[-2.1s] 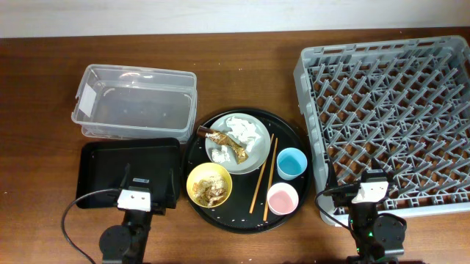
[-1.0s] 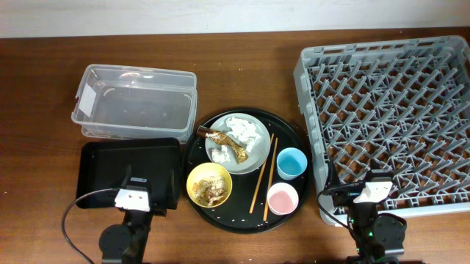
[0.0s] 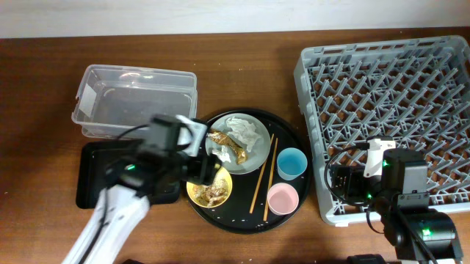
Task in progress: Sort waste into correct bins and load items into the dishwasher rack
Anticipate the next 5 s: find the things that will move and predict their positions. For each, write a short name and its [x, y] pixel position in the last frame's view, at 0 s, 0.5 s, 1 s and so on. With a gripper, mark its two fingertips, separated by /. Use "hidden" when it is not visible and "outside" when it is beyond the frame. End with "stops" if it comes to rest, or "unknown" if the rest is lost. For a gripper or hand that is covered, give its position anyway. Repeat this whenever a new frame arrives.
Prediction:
yellow bowl: [209, 185] [200, 181] [191, 177] [181, 173] [146, 159] [136, 150] [132, 147] [134, 144] [151, 148] [214, 170] [229, 188]
food scraps: [210, 190] [200, 186] [190, 182] [180, 178] [135, 172] [127, 177] [123, 180] stops
black rectangular tray: [128, 173] [127, 173] [126, 173] [125, 173] [119, 172] stops
robot's left gripper: [193, 157]/[220, 165] [227, 187]/[235, 191] [225, 189]/[225, 189] [202, 173]/[202, 173] [151, 153]/[151, 153] [131, 144]/[131, 144] [129, 140]/[129, 140] [131, 139]/[131, 139] [142, 141]/[142, 141] [236, 180]/[236, 180] [230, 167]/[248, 176]

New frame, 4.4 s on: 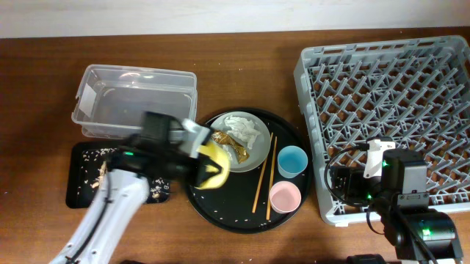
yellow bowl: [210, 166] [229, 188] stops
small crumpled white napkin: [222, 154] hidden hidden hidden hidden hidden [154, 117] hidden hidden [152, 117] hidden
large crumpled white napkin: [243, 131] [249, 128] [251, 130] [253, 131] [252, 130] [251, 129] [250, 130] [247, 130] [247, 130] hidden [183, 105]
gold wrapper: [225, 142] [231, 139] [234, 139] [237, 139] [242, 136] [247, 134] [228, 123] [188, 107] [177, 110] stops
robot's left gripper: [222, 171]/[222, 171] [233, 185]/[246, 191] [227, 135]/[249, 143] [230, 154]/[230, 154] [166, 104]/[175, 104] [228, 109]/[252, 114] [239, 139]/[239, 139] [158, 97]/[167, 96] [222, 113]/[246, 117] [238, 137]/[238, 137] [147, 94]/[149, 94]

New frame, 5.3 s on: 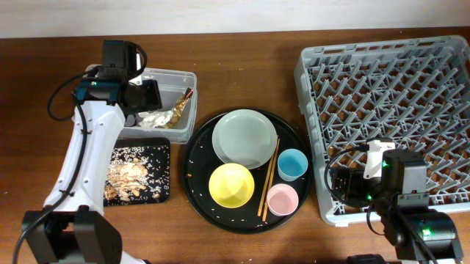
pink cup: [282, 199] [282, 199] [280, 199] [263, 182] [243, 118] [275, 136] [276, 138] [274, 138] [346, 123] [418, 108] [441, 154]
robot's left gripper: [131, 102]/[155, 98] [231, 138]/[255, 147] [264, 190]/[281, 202] [252, 178]/[252, 178] [233, 118]/[233, 118] [265, 137]/[265, 137] [266, 137]/[266, 137] [265, 138]/[265, 138] [212, 135]/[223, 135] [134, 135]/[152, 133] [133, 135]/[152, 133]
robot's right gripper: [332, 170]/[372, 171] [344, 177]/[384, 186] [355, 180]/[396, 193] [355, 179]/[396, 193] [281, 167]/[297, 147] [277, 155]/[285, 124] [278, 154]/[282, 130] [278, 152]/[282, 133] [283, 150]/[292, 141] [406, 107]/[428, 115] [455, 149]/outside

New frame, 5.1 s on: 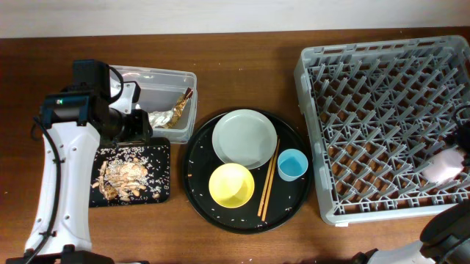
blue cup: [292, 164] [292, 164] [292, 164] [265, 143] [246, 108] [256, 112] [257, 112] [314, 109] [379, 113] [409, 147] [399, 149]
robot's left gripper: [133, 135]/[152, 133] [188, 110]/[209, 116] [273, 147]/[290, 158] [258, 142]/[258, 142] [243, 108]/[243, 108] [254, 114]/[254, 114] [255, 114]/[255, 114] [238, 122]/[246, 120] [170, 122]/[185, 121] [168, 123]/[184, 122] [162, 131]/[181, 130]
robot's right gripper: [449, 146]/outside [396, 123]/[429, 145] [379, 127]/[415, 147] [373, 126]/[410, 143] [273, 134]/[286, 116] [265, 133]/[278, 112] [259, 127]/[265, 109] [272, 130]/[282, 120] [392, 114]/[414, 122] [397, 138]/[427, 155] [369, 118]/[402, 131]

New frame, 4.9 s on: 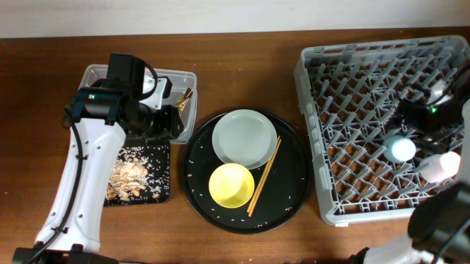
yellow bowl: [231, 186] [233, 188] [235, 189] [236, 190] [276, 147] [337, 82] hidden [430, 96] stops
robot's left gripper: [163, 130]/[182, 129] [149, 141]/[169, 139] [146, 141]/[167, 139] [146, 141]/[167, 139] [146, 140]/[167, 139] [146, 137]/[168, 136] [143, 137]/[171, 135] stops
robot's right gripper: [384, 126]/[414, 143] [278, 145]/[308, 137] [249, 194]/[268, 190] [256, 186]/[258, 186] [268, 136]/[268, 136] [449, 67]/[450, 67] outside [443, 96]/[447, 96] [403, 81]/[428, 81] [270, 119]/[291, 113] [269, 139]/[278, 138]

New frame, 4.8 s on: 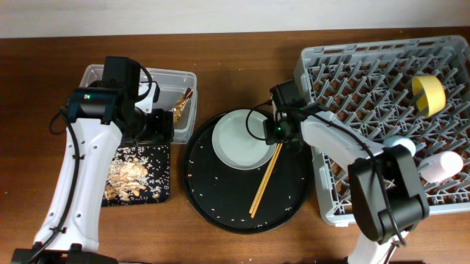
grey plate: [245, 139] [242, 145] [276, 104] [319, 65] [338, 75] [357, 84] [368, 90] stops
wooden chopstick: [267, 179] [267, 179] [267, 179] [267, 179] [267, 179] [267, 179] [267, 179] [267, 179] [272, 181] [281, 184] [281, 176]
robot's right gripper: [267, 135]/[283, 133] [272, 143]/[273, 143] [278, 126]/[278, 126] [419, 50]/[419, 50] [390, 83]/[391, 83] [338, 113]/[357, 114] [263, 169]/[280, 170] [264, 178]/[280, 181] [268, 177]/[284, 180] [276, 181]/[291, 183] [281, 182]/[281, 182]

